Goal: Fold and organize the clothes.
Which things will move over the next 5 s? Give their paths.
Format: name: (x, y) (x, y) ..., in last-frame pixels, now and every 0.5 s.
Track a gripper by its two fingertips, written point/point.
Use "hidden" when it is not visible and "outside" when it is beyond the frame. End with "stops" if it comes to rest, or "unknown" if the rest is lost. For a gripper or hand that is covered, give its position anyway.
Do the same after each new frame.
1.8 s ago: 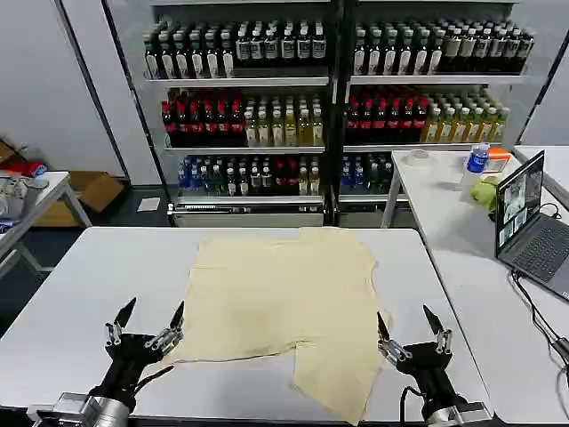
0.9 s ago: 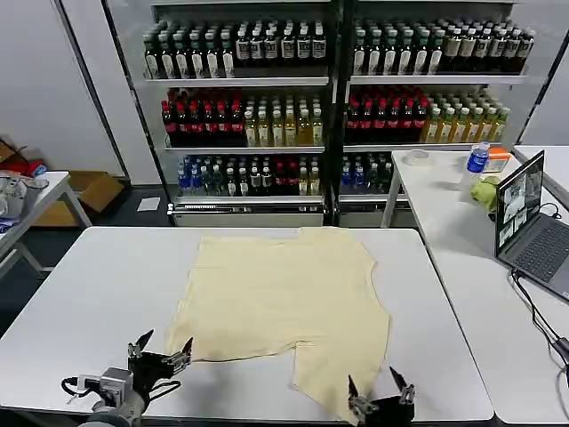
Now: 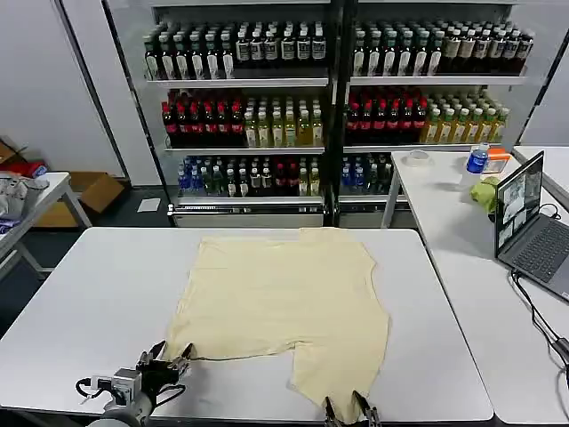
pale yellow T-shirt: (289, 306) (285, 307) (284, 310) (279, 308) (277, 304) (277, 297) (277, 290) (277, 290) (277, 290) (275, 292) (272, 293)
robot's left gripper: (178, 346)/(179, 346) (179, 350)/(179, 350) (173, 345)/(174, 345) (158, 338)/(159, 338) (168, 323)/(169, 323) (179, 309)/(179, 309) (174, 301)/(204, 307) (168, 303)/(198, 306) (157, 314)/(188, 315) (176, 321)/(177, 321) (175, 326)/(175, 326)
robot's right gripper: (342, 405)/(342, 405) (347, 407)/(347, 407) (363, 386)/(363, 386) (378, 353)/(378, 353) (370, 321)/(370, 321) (358, 287)/(358, 287) (335, 299)/(362, 282) (340, 302)/(367, 286) (359, 328)/(390, 318) (373, 343)/(373, 343) (374, 344)/(374, 344)

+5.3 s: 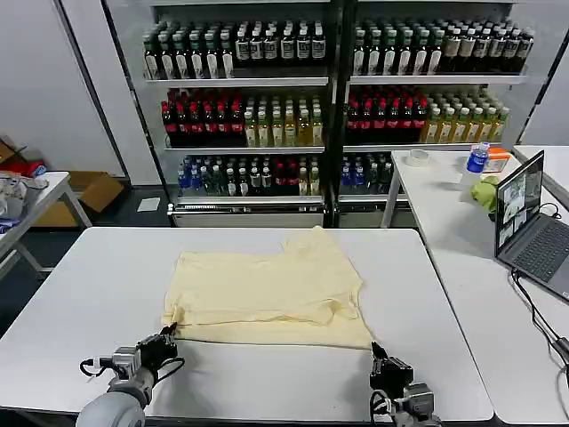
pale yellow T-shirt: (270, 294) (269, 296) (264, 298) (264, 298) (264, 298) (265, 304) (264, 324) (260, 335) stops
robot's left gripper: (175, 326)/(176, 326) (175, 332)/(175, 332) (170, 334)/(170, 334) (171, 332)/(171, 332) (170, 333)/(171, 333) (169, 341)/(169, 341) (159, 359)/(159, 359) (130, 371)/(165, 371) (109, 339)/(147, 340) (125, 313)/(158, 314) (148, 288)/(177, 291)
robot's right gripper: (373, 344)/(373, 344) (380, 348)/(380, 348) (357, 339)/(388, 334) (361, 329)/(361, 329) (359, 337)/(359, 337) (367, 346)/(367, 346) (376, 372)/(376, 372) (359, 382)/(394, 372) (362, 349)/(397, 340) (348, 307)/(379, 301) (330, 273)/(357, 268)

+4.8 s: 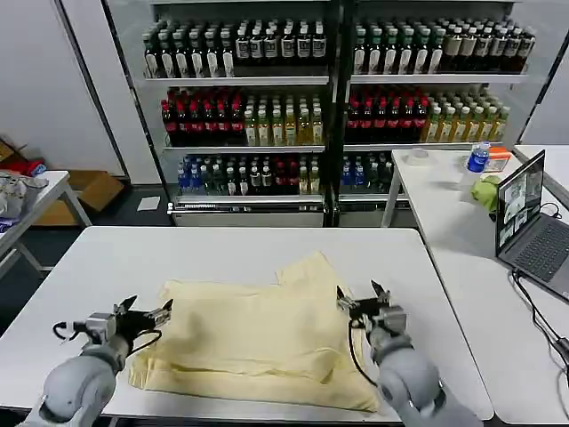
pale yellow T-shirt: (260, 335) (260, 335) (260, 335) (260, 336) (259, 337) (259, 338) (259, 336) (255, 342) (255, 356) stops
robot's left gripper: (140, 296)/(171, 299) (154, 279)/(182, 282) (158, 274)/(185, 276) (170, 281)/(171, 281) (171, 285)/(172, 285) (168, 282)/(168, 282) (162, 276)/(163, 276) (156, 281)/(157, 281) (155, 304)/(156, 304) (142, 323)/(172, 325) (137, 323)/(169, 324)
robot's right gripper: (337, 283)/(366, 278) (323, 263)/(349, 259) (315, 255)/(340, 252) (320, 260)/(320, 260) (318, 262)/(318, 262) (317, 255)/(317, 255) (325, 250)/(325, 250) (343, 267)/(343, 267) (349, 303)/(349, 303) (332, 334)/(363, 330) (338, 341)/(370, 335)

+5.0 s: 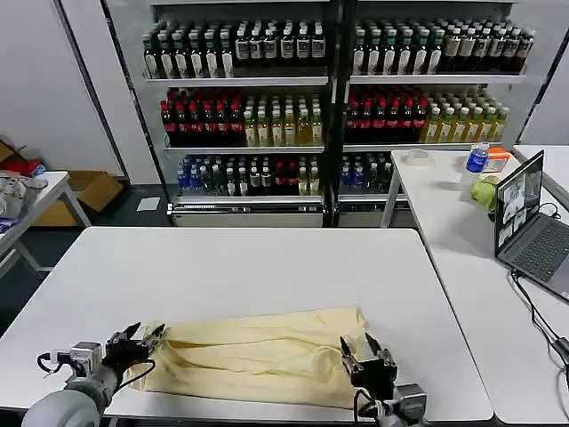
pale yellow T-shirt: (254, 359) (254, 359) (246, 357) (224, 352) (202, 348) (196, 345) (214, 346) (231, 347) (233, 348) stops
robot's left gripper: (137, 323)/(169, 324) (136, 333)/(168, 332) (159, 343)/(160, 343) (149, 334)/(149, 334) (99, 310)/(100, 310) (113, 298)/(113, 298) (165, 299)/(165, 299) (222, 308)/(222, 308) (239, 303)/(269, 303) (233, 302)/(262, 301) (181, 306)/(210, 302)
robot's right gripper: (338, 341)/(370, 335) (346, 347)/(380, 340) (352, 348)/(387, 341) (355, 345)/(390, 338) (361, 339)/(396, 332) (360, 340)/(395, 332) (358, 339)/(392, 331) (352, 339)/(386, 331) (347, 336)/(380, 328) (348, 331)/(381, 323) (349, 328)/(382, 321)

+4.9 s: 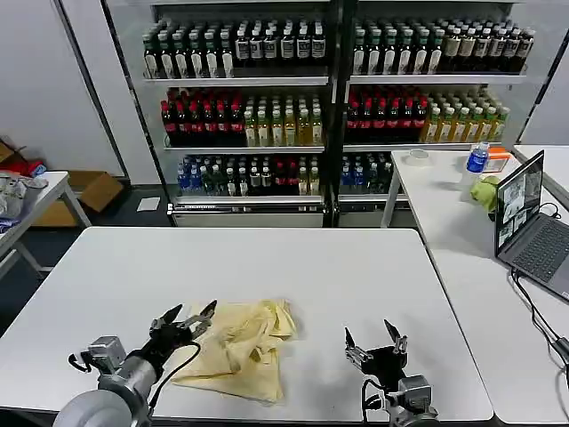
pale yellow T-shirt: (236, 350) (236, 350) (236, 350) (236, 350) (197, 334) (158, 319) (113, 298) (90, 288) (143, 313) (194, 310) (230, 306)
robot's left gripper: (188, 302)/(217, 298) (178, 322)/(204, 315) (180, 329)/(205, 321) (198, 326)/(199, 326) (199, 327)/(200, 327) (186, 315)/(186, 314) (85, 265)/(86, 264) (96, 268)/(97, 268) (180, 316)/(181, 316) (238, 308)/(240, 309) (265, 285)/(293, 294)
robot's right gripper: (348, 329)/(381, 321) (352, 328)/(385, 320) (356, 328)/(390, 321) (359, 330)/(393, 324) (362, 329)/(396, 323) (362, 327)/(397, 321) (358, 321)/(392, 314) (359, 319)/(394, 313) (363, 323)/(398, 318) (364, 324)/(399, 318) (362, 319)/(396, 313)

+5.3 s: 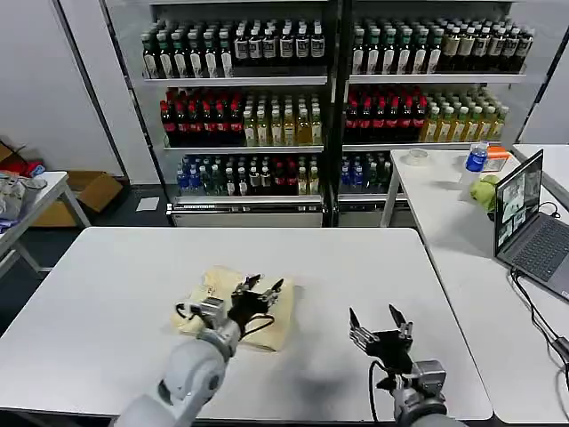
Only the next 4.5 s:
robot's left gripper: (262, 276)/(290, 282) (184, 270)/(214, 268) (133, 283)/(166, 278) (119, 289)/(154, 283) (115, 289)/(150, 282) (113, 289)/(148, 282) (116, 287)/(150, 280) (120, 284)/(155, 278) (127, 281)/(163, 278) (131, 278)/(167, 278)
robot's right gripper: (354, 310)/(387, 306) (315, 297)/(343, 299) (286, 277)/(311, 285) (287, 276)/(288, 276) (291, 273)/(291, 273) (290, 272)/(290, 272) (286, 261)/(298, 265) (288, 253)/(314, 257) (337, 261)/(367, 258) (375, 277)/(411, 272)

